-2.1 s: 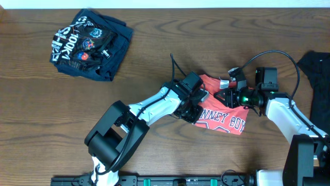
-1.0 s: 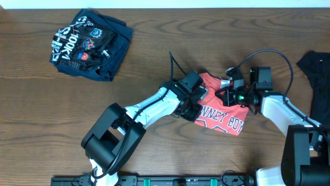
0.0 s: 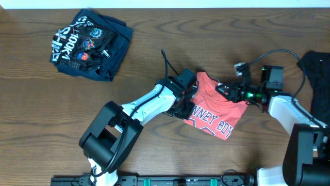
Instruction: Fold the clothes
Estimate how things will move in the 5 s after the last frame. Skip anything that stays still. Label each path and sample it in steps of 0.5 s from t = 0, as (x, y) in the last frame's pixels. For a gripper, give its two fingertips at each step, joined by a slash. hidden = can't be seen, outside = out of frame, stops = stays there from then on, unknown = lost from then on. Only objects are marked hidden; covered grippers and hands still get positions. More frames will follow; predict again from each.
robot's left gripper: (186, 115)/(186, 115) (186, 114)/(186, 115) (186, 114)/(186, 115) (186, 114)/(186, 115) (187, 113)/(187, 114) (181, 115)/(187, 117) (181, 96)/(192, 101) (195, 95)/(196, 96) (179, 95)/(186, 99) (178, 87)/(194, 93) (191, 97)/(204, 102)
robot's right gripper: (215, 88)/(219, 87) (203, 87)/(206, 87) (201, 86)/(205, 86) (200, 87)/(200, 87) (221, 83)/(221, 83) (224, 84)/(231, 86) (238, 107)/(245, 112) (237, 112)/(237, 112) (244, 88)/(249, 89) (224, 108)/(225, 108) (225, 115)/(225, 115)

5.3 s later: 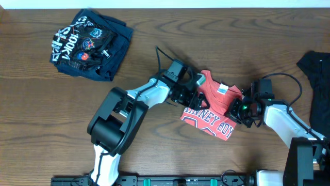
red printed T-shirt: (213, 106) (191, 69) (169, 32) (98, 21) (81, 25) (81, 32) (81, 39) stops
robot's left gripper: (201, 104)/(211, 108) (209, 106)/(209, 107) (164, 33)/(164, 33) (82, 13)/(83, 13) (83, 50)/(85, 46) (56, 51)/(67, 38) (87, 79)/(113, 79) (106, 91)/(136, 101) (105, 88)/(135, 97) stops
robot's right gripper: (226, 115)/(226, 115) (229, 115)/(229, 115) (240, 97)/(241, 97) (240, 103)/(240, 103) (239, 104)/(239, 104) (239, 102)/(239, 102) (223, 89)/(227, 88) (214, 82)/(236, 75) (213, 84)/(234, 79) (238, 65)/(268, 62) (245, 106)/(277, 103)

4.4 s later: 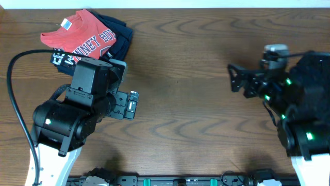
robot's left gripper: (104, 88)/(135, 97) (104, 88)/(135, 97) (104, 88)/(135, 97) (104, 88)/(135, 97) (104, 88)/(135, 97) (90, 68)/(124, 74) (67, 83)/(104, 87) (79, 100)/(112, 104) (93, 104)/(121, 108) (99, 103)/(126, 109) (99, 103)/(126, 109)
robot's right gripper: (232, 65)/(260, 62) (247, 103)/(280, 99) (236, 111)/(265, 108) (233, 112)/(261, 109) stops

